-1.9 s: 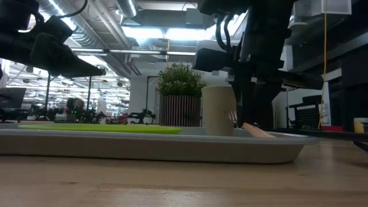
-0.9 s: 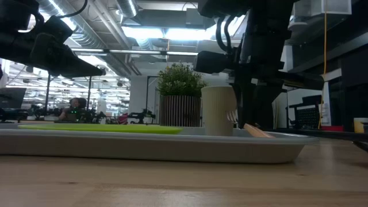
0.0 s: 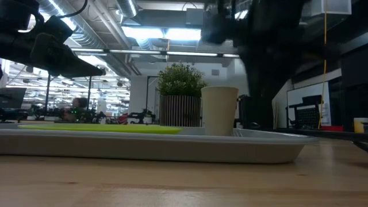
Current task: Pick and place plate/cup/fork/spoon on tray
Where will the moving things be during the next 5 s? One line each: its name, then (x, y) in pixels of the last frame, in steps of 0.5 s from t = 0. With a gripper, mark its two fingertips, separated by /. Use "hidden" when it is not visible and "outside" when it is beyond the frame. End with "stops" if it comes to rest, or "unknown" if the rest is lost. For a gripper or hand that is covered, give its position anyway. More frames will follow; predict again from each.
metal spoon: (363, 146) (363, 146) (363, 146) (363, 146) (362, 147) (362, 147) (362, 147) (361, 147) (358, 138) (347, 106) (306, 94)
right gripper: (254, 102)/(267, 103) outside outside outside outside outside outside outside outside outside (260, 91)/(267, 93)

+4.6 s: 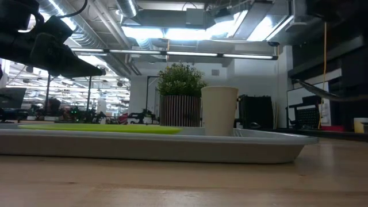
metal spoon: (344, 98) (296, 93) (223, 105) (226, 126) (227, 137) (228, 137) (227, 137) (226, 141) stops
right gripper: outside (260, 91)/(267, 93) (221, 109)/(228, 111) (224, 131)/(231, 132) (228, 140)/(235, 141) (229, 140)/(236, 141) (229, 140)/(236, 140) (227, 139)/(236, 140) (227, 138)/(236, 139) (231, 120)/(239, 122) (234, 83)/(244, 88)

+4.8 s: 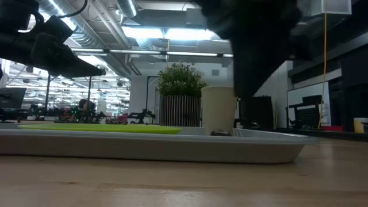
right gripper: (238, 97)/(247, 99) (229, 63)/(240, 70) (257, 62)/(272, 78) (300, 83)/(314, 103) (316, 88)/(328, 108) (319, 84)/(331, 105) (317, 72)/(325, 95) (312, 71)/(319, 93) (312, 80)/(323, 102) (316, 73)/(324, 94) (320, 60)/(326, 83)

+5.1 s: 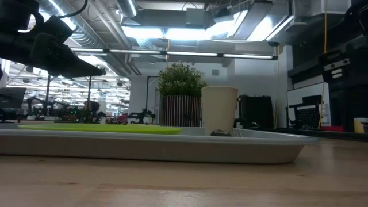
right gripper: (321, 57)/(326, 81) (305, 61)/(309, 79) (297, 45)/(306, 54) stops

